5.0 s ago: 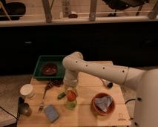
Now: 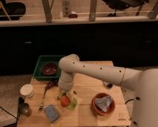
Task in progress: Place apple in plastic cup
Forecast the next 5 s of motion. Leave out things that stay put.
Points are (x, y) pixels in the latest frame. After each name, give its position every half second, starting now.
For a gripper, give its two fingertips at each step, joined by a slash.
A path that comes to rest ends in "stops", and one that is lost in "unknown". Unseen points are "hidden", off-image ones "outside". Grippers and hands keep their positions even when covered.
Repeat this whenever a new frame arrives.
red apple: (65, 101) (64, 100) (63, 101) (63, 101) (67, 101) (69, 100) (70, 99) (69, 98) (72, 102) stops
robot's right gripper: (67, 102)/(55, 99) (64, 102)/(56, 99) (62, 101)/(59, 100) (61, 101)/(60, 100) (64, 100)/(62, 99) (67, 99)/(64, 98) (74, 101)/(60, 95) (76, 101)/(59, 93) stops

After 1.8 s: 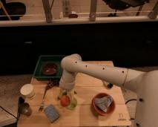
red apple: (65, 101) (69, 100) (70, 100) (69, 99) (70, 101) (72, 102) stops
robot's right gripper: (62, 100)/(61, 100) (65, 99)/(64, 99) (71, 101)/(62, 97) (76, 101)/(59, 93) stops

